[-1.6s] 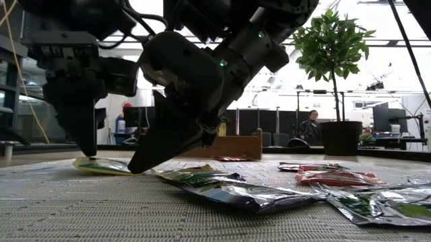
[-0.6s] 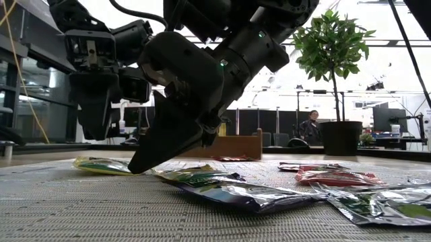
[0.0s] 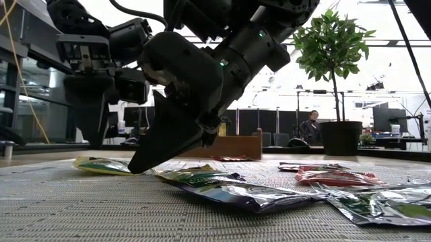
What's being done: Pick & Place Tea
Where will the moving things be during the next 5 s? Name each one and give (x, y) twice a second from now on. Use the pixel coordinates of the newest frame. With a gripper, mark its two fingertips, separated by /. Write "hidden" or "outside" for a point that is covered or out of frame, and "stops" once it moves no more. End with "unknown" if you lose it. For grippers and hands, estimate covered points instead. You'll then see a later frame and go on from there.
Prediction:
yellow-green tea packet: (109, 166) (108, 164) (107, 162) (106, 160) (106, 163) (106, 165) (105, 163) (105, 162) (103, 158) (104, 157) (123, 142)
dark purple foil tea packet: (248, 193) (252, 191) (256, 188) (259, 186) (259, 186) (258, 186) (253, 186) (249, 186) stops
silver-green foil tea packet: (387, 204) (386, 199) (385, 194) (384, 190) (384, 190) (384, 190) (380, 190) (377, 189) stops
red foil tea packet: (337, 177) (333, 176) (328, 175) (325, 173) (325, 173) (325, 173) (322, 173) stops
red foil tea packet: (312, 167) (305, 167) (298, 166) (293, 165) stops
gray woven placemat: (214, 186) (210, 185) (206, 183) (203, 182) (203, 182) (203, 182) (201, 182) stops
robot's left gripper: (96, 146)/(94, 133) (98, 155)/(97, 135) (91, 168)/(91, 143) (78, 162)/(78, 132) (96, 159)/(96, 131) (87, 161)/(87, 134) (79, 165)/(77, 139) (90, 158)/(89, 129) (95, 153)/(95, 143) (98, 152)/(98, 151) (98, 147)/(98, 147)
robot's right gripper: (142, 179)/(142, 179) (142, 179)/(142, 179) (143, 180)/(143, 180) (143, 179)/(143, 179) (143, 179)/(143, 179) (143, 179)/(143, 179) (139, 176)/(139, 176) (129, 168)/(129, 168) (128, 168)/(128, 168) (136, 140)/(136, 140) (252, 77)/(252, 77)

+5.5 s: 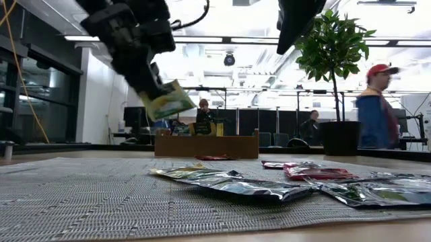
yellow-green tea packet: (168, 101) (192, 100) (195, 121) (205, 118) (206, 123) (207, 132) (207, 136) stops
robot's left gripper: (158, 96)/(158, 96) (185, 95)/(185, 95) (189, 114)/(189, 114) (200, 108)/(200, 108) (197, 123)/(197, 123) (211, 105)/(207, 109) (206, 94)/(202, 90) (164, 111)/(160, 106) (150, 117)/(144, 110) (158, 128)/(149, 121) (162, 140)/(156, 134)
robot's right gripper: (281, 52)/(281, 53) (273, 77)/(273, 77) (271, 75)/(271, 75) (269, 76)/(269, 76) (268, 77)/(268, 77) (272, 80)/(272, 80) (259, 70)/(259, 70) (247, 83)/(247, 83) (212, 97)/(212, 97) (223, 139)/(223, 139) (230, 153)/(230, 153)

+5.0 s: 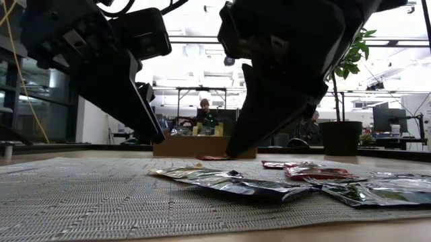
yellow-green tea packet: (188, 173) (188, 173) (188, 173) (187, 173) (186, 173) (185, 173) (183, 172) (179, 171) stops
dark purple foil tea packet: (248, 186) (248, 186) (248, 186) (248, 186) (248, 186) (248, 186) (248, 186) (247, 184) (247, 175) (247, 178) (249, 184)
robot's left gripper: (162, 140)/(156, 134) (161, 141)/(158, 133) (156, 145)/(153, 138) (154, 147)/(150, 140) (151, 148)/(148, 141) (152, 158)/(157, 146) (148, 159)/(157, 138) (141, 170)/(152, 149) (146, 175)/(156, 150) (147, 170)/(152, 153) (149, 160)/(149, 159)
robot's right gripper: (230, 153)/(230, 153) (231, 164)/(231, 164) (228, 164)/(228, 164) (210, 153)/(210, 153) (213, 174)/(213, 174) (214, 186)/(214, 186) (212, 185)/(212, 185) (203, 178)/(203, 178) stops

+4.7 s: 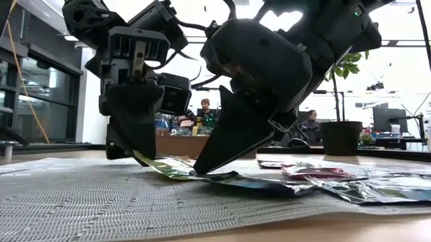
yellow-green tea packet: (177, 169) (180, 167) (181, 162) (186, 142) (194, 110) (199, 105) (203, 120) (203, 131) (205, 134) stops
robot's left gripper: (148, 164)/(150, 156) (151, 159)/(151, 159) (154, 159)/(154, 159) (170, 129)/(170, 129) (179, 92)/(179, 92) (187, 95)/(187, 95) (196, 113)/(196, 113) (195, 119)/(195, 119) (197, 119)/(193, 120) (204, 111)/(200, 109) (225, 99)/(222, 96)
robot's right gripper: (201, 178)/(201, 178) (200, 167)/(200, 167) (248, 79)/(248, 79) (302, 59)/(302, 59) (306, 105)/(306, 105) (284, 105)/(284, 105) (274, 101)/(274, 101) (274, 101)/(274, 101) (279, 106)/(279, 106) (308, 120)/(308, 120) (323, 120)/(323, 120)

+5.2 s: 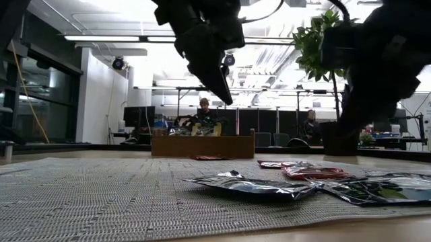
robot's left gripper: (230, 103)/(228, 99) (250, 88)/(250, 87) (245, 101)/(245, 101) (182, 134)/(182, 134) (173, 129)/(173, 129) (178, 132)/(178, 132) (182, 132)/(182, 132) (183, 132)/(183, 132) (201, 141)/(200, 136) (203, 158)/(200, 127) (208, 156)/(208, 125)
robot's right gripper: (335, 137)/(335, 137) (341, 142)/(341, 142) (342, 124)/(342, 124) (293, 85)/(293, 85) (279, 118)/(279, 118) (291, 143)/(291, 143) (294, 162)/(294, 162) (295, 201)/(295, 201) (289, 205)/(289, 205) (294, 208)/(294, 208) (286, 199)/(286, 199)

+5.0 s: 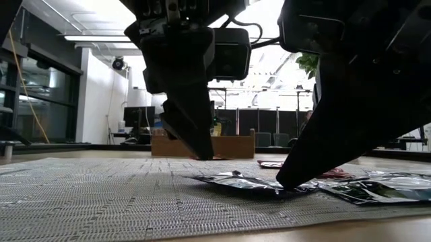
dark purple foil tea packet: (251, 184) (246, 184) (242, 182) (230, 175) (221, 167) (219, 157) (219, 139) (225, 99) (216, 92) (200, 106) (184, 120)
robot's left gripper: (208, 156)/(208, 125) (209, 184)/(212, 155) (208, 182)/(211, 150) (208, 182)/(211, 150) (209, 179)/(211, 166) (208, 178)/(208, 178) (229, 140)/(229, 140) (221, 97)/(221, 97) (211, 94)/(211, 94) (179, 104)/(179, 104) (173, 117)/(173, 117)
robot's right gripper: (286, 199)/(286, 199) (288, 214)/(288, 214) (280, 212)/(280, 212) (250, 204)/(250, 204) (244, 203)/(244, 203) (253, 170)/(253, 170) (352, 103)/(352, 103) (355, 88)/(355, 88) (353, 97)/(353, 97) (317, 85)/(317, 85) (311, 84)/(311, 84)

